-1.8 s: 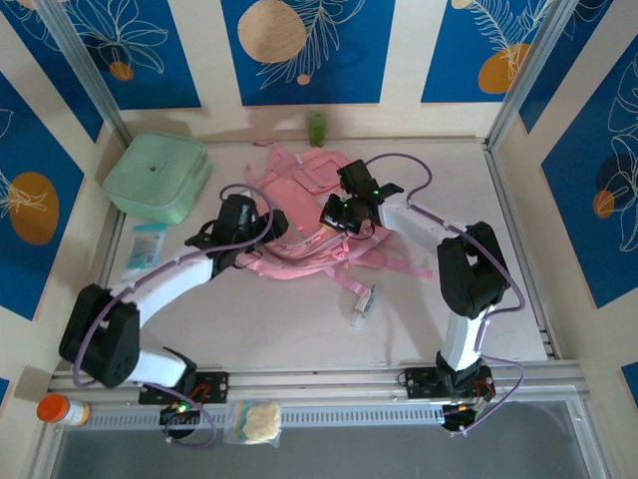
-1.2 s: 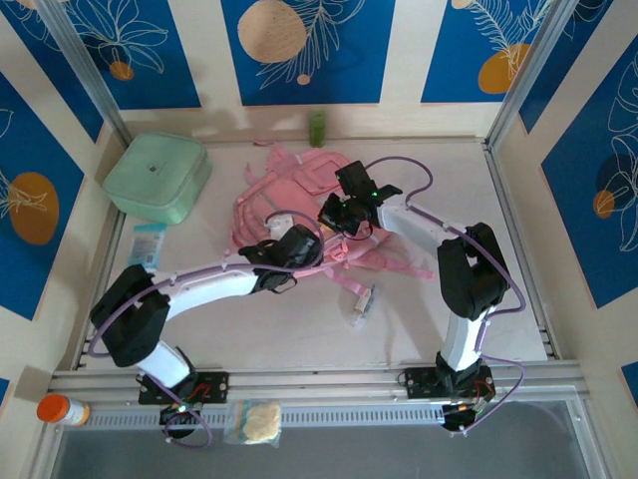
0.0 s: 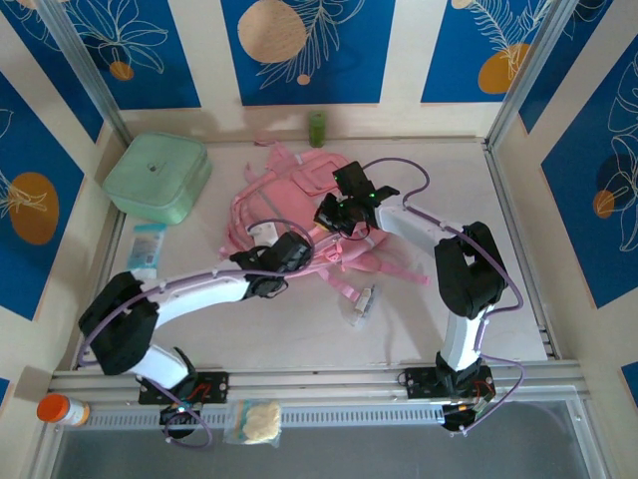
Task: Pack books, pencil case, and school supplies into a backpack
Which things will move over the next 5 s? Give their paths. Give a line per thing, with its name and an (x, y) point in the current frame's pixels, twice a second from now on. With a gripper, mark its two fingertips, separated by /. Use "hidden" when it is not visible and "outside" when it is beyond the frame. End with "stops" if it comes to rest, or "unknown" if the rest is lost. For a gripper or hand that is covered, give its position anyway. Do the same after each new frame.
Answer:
left gripper: (286, 246)/(295, 256) (295, 244)/(302, 252) (303, 242)/(309, 248) (305, 239)/(309, 244) (300, 236)/(303, 239) (284, 231)/(287, 234) (280, 238)/(284, 240) (283, 237)/(287, 238) (288, 236)/(292, 238) (286, 235)/(290, 237) (270, 234)/(274, 236)
right gripper: (317, 226)/(319, 229) (317, 226)/(319, 229) (318, 226)/(320, 229) (318, 223)/(320, 226) (318, 220)/(320, 223) (311, 215)/(313, 218) (311, 216)/(315, 220) (314, 222)/(328, 233) (304, 231)/(315, 240) (319, 227)/(322, 230) (329, 220)/(333, 224)

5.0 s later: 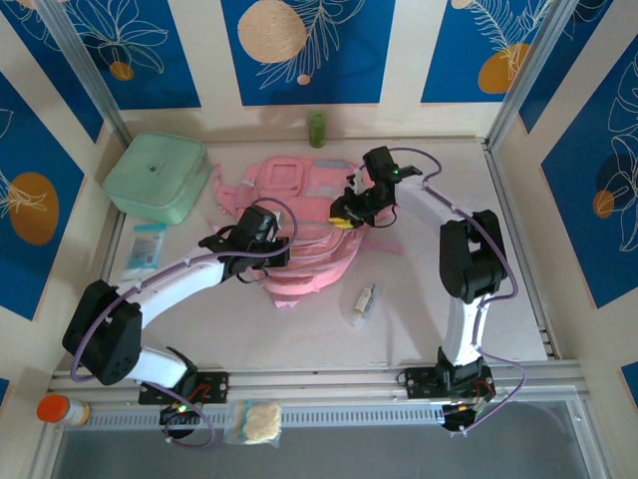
left gripper: (270, 234)/(274, 236) (271, 234)/(275, 236) (279, 238)/(283, 240) (269, 238)/(273, 241) (258, 235)/(263, 238) (252, 232)/(266, 242) (258, 246)/(282, 265) (268, 259)/(293, 279) (274, 262)/(299, 282) stops
right gripper: (329, 220)/(333, 224) (315, 234)/(326, 249) (319, 231)/(323, 237) (330, 222)/(333, 225) (336, 212)/(339, 215) (340, 209)/(351, 215) (344, 260)/(371, 269) (342, 307)/(377, 315) (346, 319)/(376, 325) (357, 320)/(373, 323) (361, 319)/(374, 322)

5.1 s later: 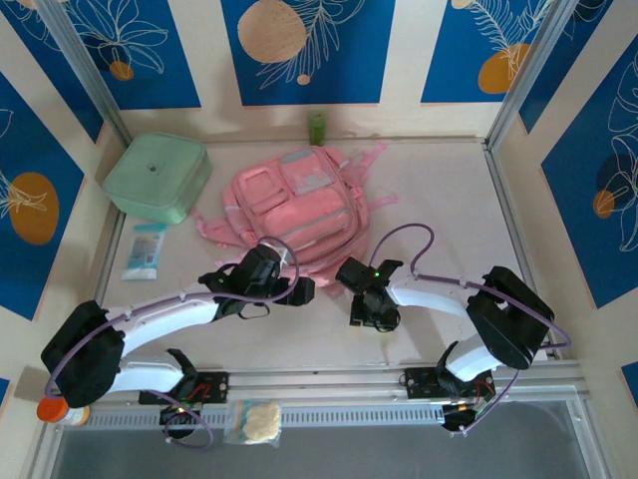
pink backpack: (297, 215) (297, 215) (297, 215) (297, 215) (297, 215) (297, 215) (297, 215) (299, 218) (303, 224) stops
small clear stationery case: (369, 307) hidden hidden hidden (381, 265) (378, 263) (377, 261) (368, 251) (354, 237) (342, 230) hidden
left gripper: (278, 259)/(303, 279) (279, 256)/(304, 277) (281, 245)/(304, 270) (287, 234)/(305, 260) (295, 229)/(309, 251) (305, 231)/(313, 243) (309, 229)/(313, 233) (311, 222)/(314, 225) (314, 215)/(317, 218) (313, 211)/(316, 214) (312, 211)/(315, 214)
right gripper: (362, 319)/(375, 322) (363, 312)/(376, 315) (368, 299)/(381, 302) (372, 283)/(385, 286) (372, 271)/(385, 275) (370, 269)/(383, 273) (369, 267)/(382, 271) (359, 259)/(372, 264) (345, 249)/(358, 254) (331, 240)/(347, 248) (321, 237)/(334, 246)

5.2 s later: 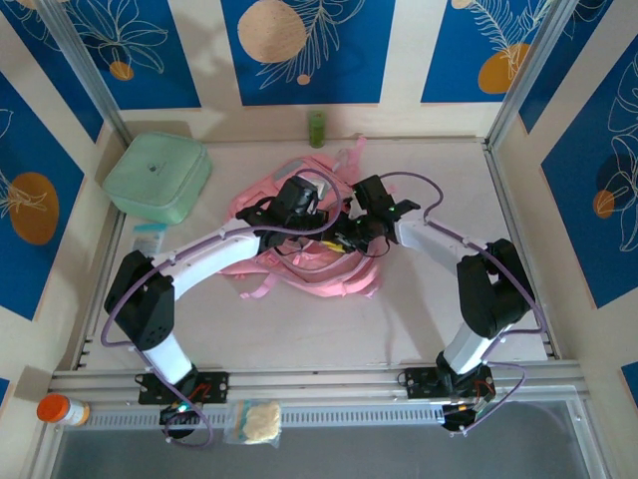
left gripper: (312, 211)/(315, 214) (311, 210)/(314, 213) (309, 209)/(312, 212) (308, 209)/(311, 212) (281, 217)/(287, 222) (255, 226)/(263, 232) (252, 231)/(261, 237) (256, 236)/(264, 242) (259, 241)/(267, 246) (256, 235)/(267, 245) (276, 251)/(287, 262)
right gripper: (318, 237)/(328, 245) (323, 237)/(334, 246) (328, 237)/(339, 246) (333, 237)/(345, 246) (311, 247)/(324, 257) (289, 257)/(302, 267) (292, 262)/(304, 271) (301, 265)/(311, 272) (309, 267)/(318, 273) (314, 273)/(318, 276) (316, 273)/(320, 276)

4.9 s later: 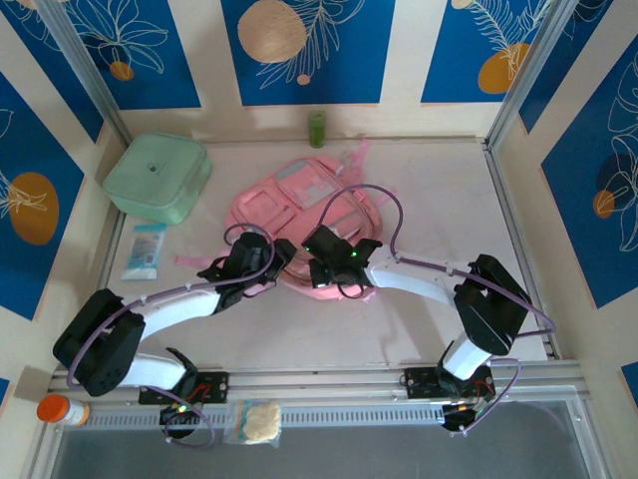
pink backpack: (305, 226) (304, 226) (300, 228) (297, 234) (295, 224) (291, 221) stops
left gripper: (272, 249)/(284, 261) (290, 258)/(297, 265) (273, 253)/(277, 257) (245, 241)/(249, 243) (237, 229)/(241, 232) (234, 224)/(241, 229) (241, 231)/(253, 242) (258, 239)/(270, 252) (271, 250)/(278, 258) (268, 249)/(272, 252) (256, 245)/(260, 249)
right gripper: (316, 273)/(320, 276) (316, 272)/(320, 275) (329, 258)/(333, 261) (338, 253)/(342, 256) (360, 231)/(365, 235) (337, 234)/(342, 239) (327, 242)/(332, 247) (317, 254)/(321, 257) (317, 255)/(321, 258) stops

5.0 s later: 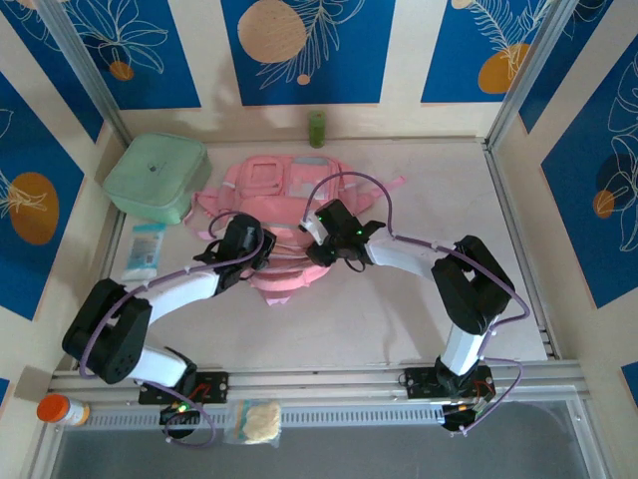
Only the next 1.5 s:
left gripper: (256, 245)/(260, 249) (250, 242)/(256, 247) (234, 239)/(249, 248) (182, 245)/(215, 249)
right gripper: (312, 256)/(316, 259) (327, 242)/(334, 248) (358, 234)/(378, 243) (425, 252)/(461, 259)

